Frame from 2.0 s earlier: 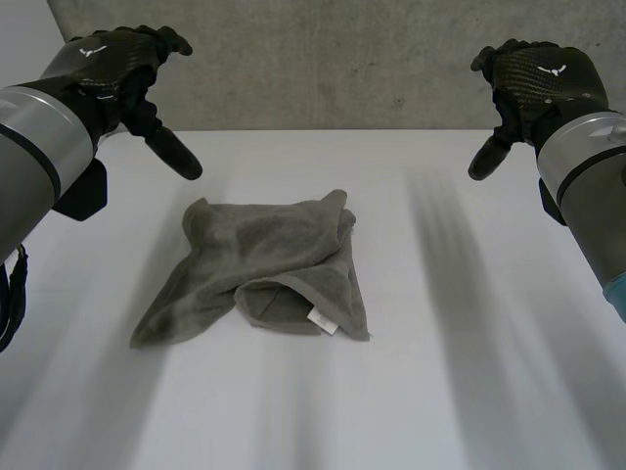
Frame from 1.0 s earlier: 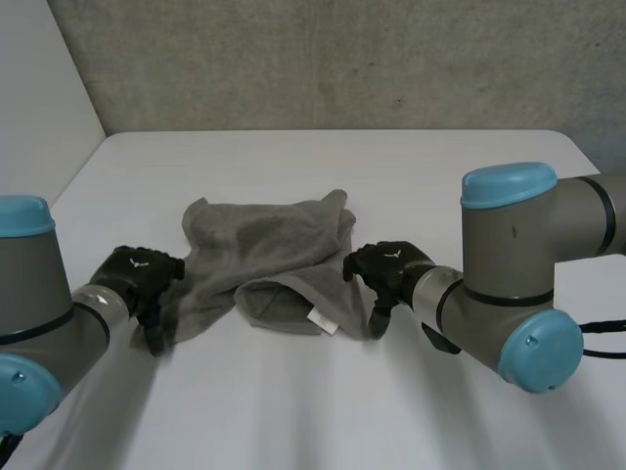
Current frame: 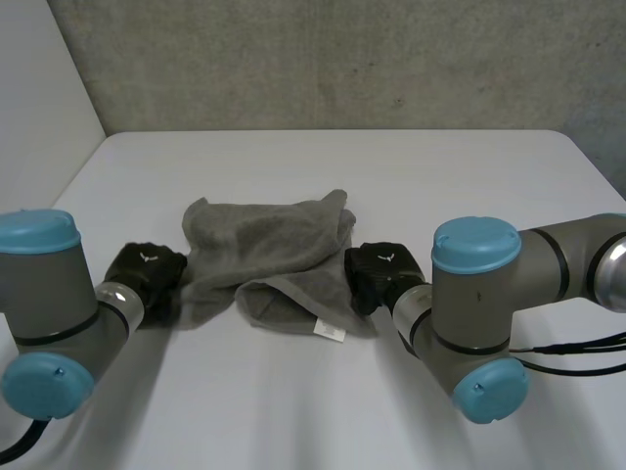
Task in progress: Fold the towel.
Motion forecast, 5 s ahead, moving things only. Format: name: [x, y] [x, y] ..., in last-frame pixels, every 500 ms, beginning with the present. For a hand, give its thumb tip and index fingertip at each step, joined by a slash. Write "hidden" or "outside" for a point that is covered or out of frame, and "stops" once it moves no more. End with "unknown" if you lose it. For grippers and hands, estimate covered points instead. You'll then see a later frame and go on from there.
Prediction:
gray towel: [266, 263] [269, 259] [275, 253] [302, 244] [338, 233] [318, 224] [293, 221] [260, 231] [249, 224] [246, 225] [268, 246]
left robot hand: [164, 315]/[181, 277] [153, 288]/[165, 256] [154, 253]/[164, 227] [83, 179]/[88, 157] [122, 213]/[130, 190] [135, 206]/[138, 181] [140, 184]/[138, 159] [113, 120]/[108, 97] [90, 116]/[84, 95] [87, 111]/[81, 90] [105, 174]/[102, 153]
right robot hand: [361, 310]/[352, 290] [354, 318]/[335, 276] [384, 276]/[369, 253] [493, 177]/[480, 165] [498, 101]/[482, 79] [467, 188]/[438, 141] [426, 264]/[390, 202] [359, 294]/[340, 250] [345, 302]/[325, 257] [328, 306]/[309, 266] [355, 301]/[336, 271]

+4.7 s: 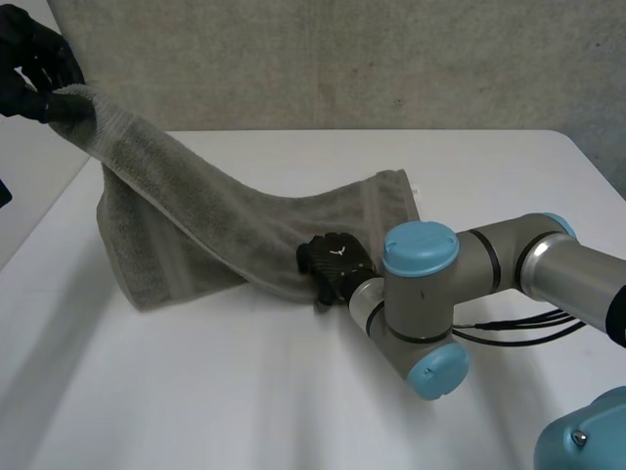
gray towel: [245, 225] [284, 259] [308, 258] [300, 203] [304, 209] [301, 238] [298, 255] stops
left robot hand: [85, 109]/[79, 88] [118, 218]/[117, 197] [146, 258]/[149, 236] [143, 179]/[142, 156] [134, 212]/[132, 184] [144, 278]/[156, 222] [145, 338]/[172, 275] [142, 366]/[176, 315] [152, 353]/[177, 308] [157, 338]/[175, 305] [159, 325]/[174, 303]
right robot hand: [321, 308]/[303, 269] [378, 295]/[357, 272] [426, 213]/[405, 198] [418, 137]/[396, 115] [402, 236]/[372, 213] [401, 274]/[376, 256] [400, 298]/[378, 283] [398, 303]/[376, 289] [395, 309]/[374, 295] [394, 313]/[372, 299] [393, 314]/[372, 301]

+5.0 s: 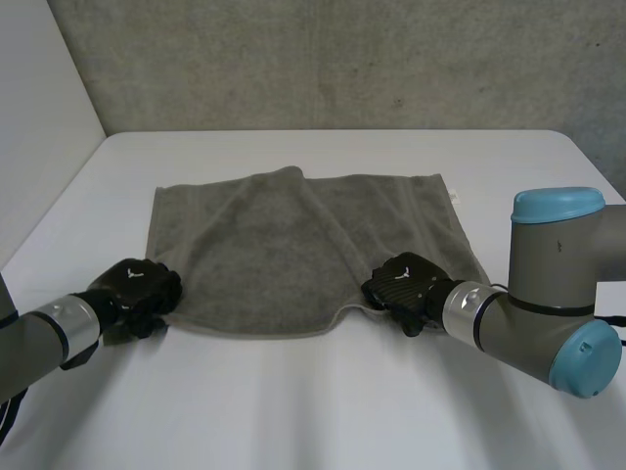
gray towel: [298, 255] [298, 252] [298, 251] [298, 251] [299, 249] [303, 248] [308, 246] stops
left robot hand: [159, 325]/[174, 303] [166, 315]/[176, 295] [170, 317]/[180, 291] [169, 321]/[181, 291] [162, 304]/[170, 285] [150, 281]/[154, 263] [141, 254]/[142, 237] [144, 253]/[144, 236] [146, 254]/[147, 238] [147, 257]/[148, 239] [145, 251]/[143, 234]
right robot hand: [393, 314]/[372, 301] [397, 298]/[376, 283] [398, 292]/[377, 276] [396, 296]/[376, 281] [402, 305]/[381, 290] [443, 321]/[416, 292] [490, 331]/[454, 283] [484, 340]/[455, 295] [480, 324]/[460, 294] [479, 316]/[462, 298] [467, 328]/[450, 306]

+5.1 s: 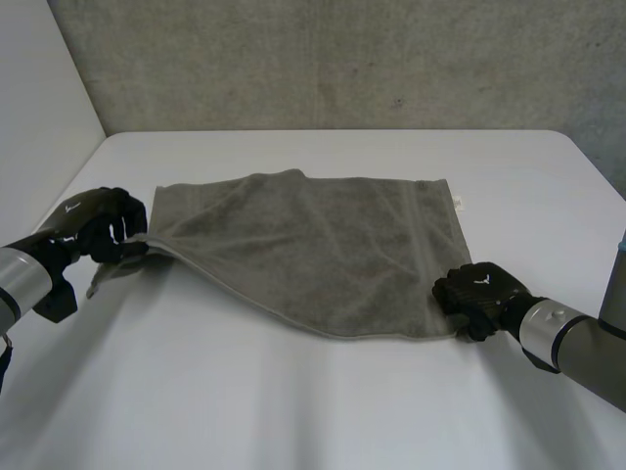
gray towel: [309, 250] [309, 249] [305, 244] [324, 268] [338, 279] [334, 258] [333, 259] [333, 260] [333, 260] [333, 260] [339, 263]
left robot hand: [144, 249]/[142, 232] [144, 249]/[143, 232] [152, 254]/[152, 235] [167, 272]/[174, 251] [183, 261]/[194, 241] [194, 221]/[201, 204] [196, 224]/[217, 162] [187, 242]/[212, 164] [177, 263]/[201, 178] [166, 284]/[191, 193] [166, 281]/[189, 189]
right robot hand: [464, 332]/[446, 308] [462, 316]/[450, 304] [515, 240]/[504, 227] [516, 252]/[504, 242] [510, 230]/[497, 222] [490, 210]/[481, 198] [501, 198]/[480, 137] [510, 225]/[486, 161] [516, 262]/[493, 211] [522, 300]/[500, 260] [406, 275]/[382, 241]

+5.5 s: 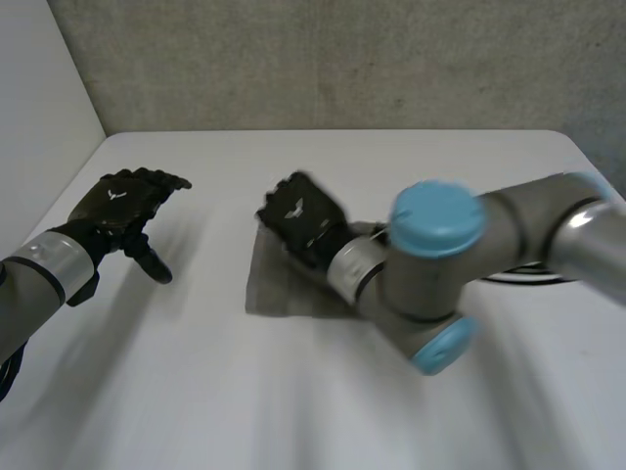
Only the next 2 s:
gray towel: [346, 266] [347, 266] [347, 266] [306, 266] [302, 262]
left robot hand: [166, 278]/[188, 185] [183, 280]/[206, 185] [201, 281]/[224, 185] [200, 277]/[222, 180] [230, 238]/[247, 130]
right robot hand: [290, 250]/[264, 221] [370, 277]/[347, 248] [450, 304]/[429, 275] [315, 245]/[284, 212] [339, 254]/[291, 177]

